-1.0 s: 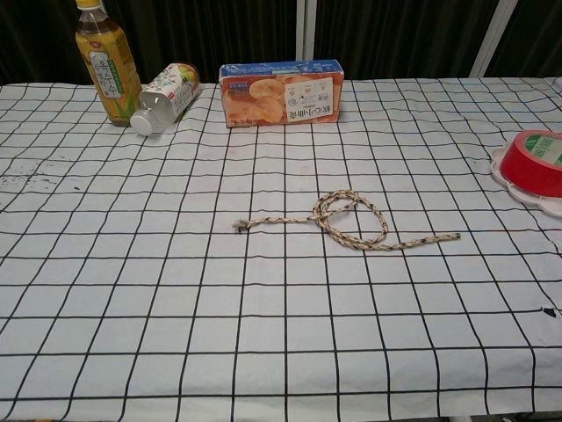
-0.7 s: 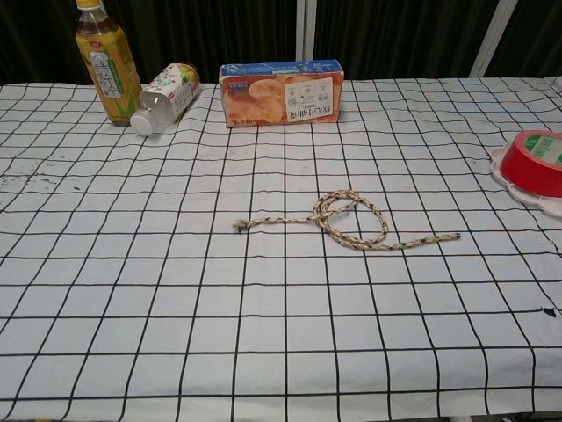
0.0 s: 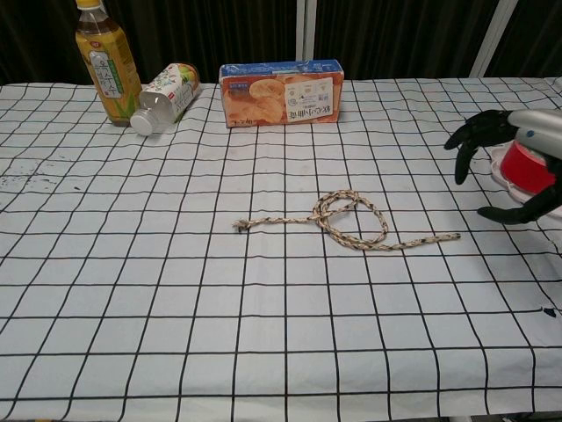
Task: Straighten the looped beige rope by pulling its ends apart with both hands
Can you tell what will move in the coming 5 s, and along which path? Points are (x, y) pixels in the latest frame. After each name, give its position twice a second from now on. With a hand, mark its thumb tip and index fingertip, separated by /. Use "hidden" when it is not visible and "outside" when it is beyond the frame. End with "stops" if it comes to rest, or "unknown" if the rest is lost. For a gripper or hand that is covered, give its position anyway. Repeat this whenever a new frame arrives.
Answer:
left robot hand: outside outside outside outside outside outside (143, 186)/(161, 156) (212, 223)/(229, 193) (247, 231)/(261, 193) (259, 235)/(263, 210) (261, 229)/(259, 217)
right robot hand: (479, 211)/(459, 182) (439, 238)/(428, 226) (438, 242)/(429, 234) (437, 240)/(429, 233) (437, 234)/(431, 231) (439, 204)/(433, 202) (431, 198)/(425, 195) (438, 193)/(433, 192) (446, 187)/(440, 186) stops

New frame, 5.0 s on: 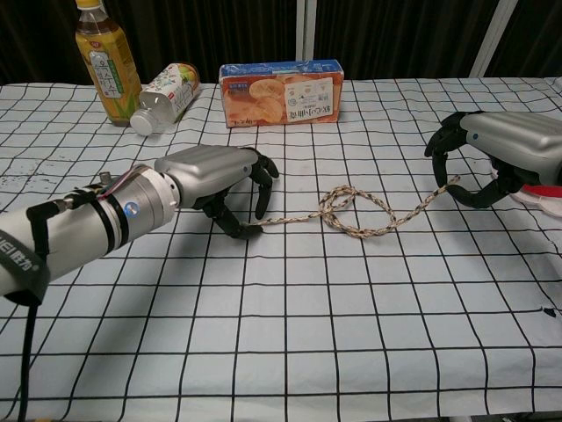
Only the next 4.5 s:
beige braided rope: (350, 212) (349, 212) (349, 212) (349, 207) (350, 194) (325, 197) (297, 201) (295, 208) (301, 210) (303, 218)
left robot hand: (261, 229)/(259, 217) (258, 227)/(254, 219) (259, 227)/(255, 220) (238, 213)/(235, 206) (191, 181)/(191, 174) (104, 170)/(102, 163) (42, 177)/(40, 170) (36, 182)/(33, 175) (42, 187)/(39, 180) (43, 191)/(41, 185)
right robot hand: (448, 187)/(443, 186) (444, 190)/(438, 188) (444, 191)/(438, 189) (460, 182)/(454, 180) (495, 163)/(488, 160) (543, 178)/(536, 174) (560, 182)/(555, 178) (560, 187)/(560, 182) outside outside

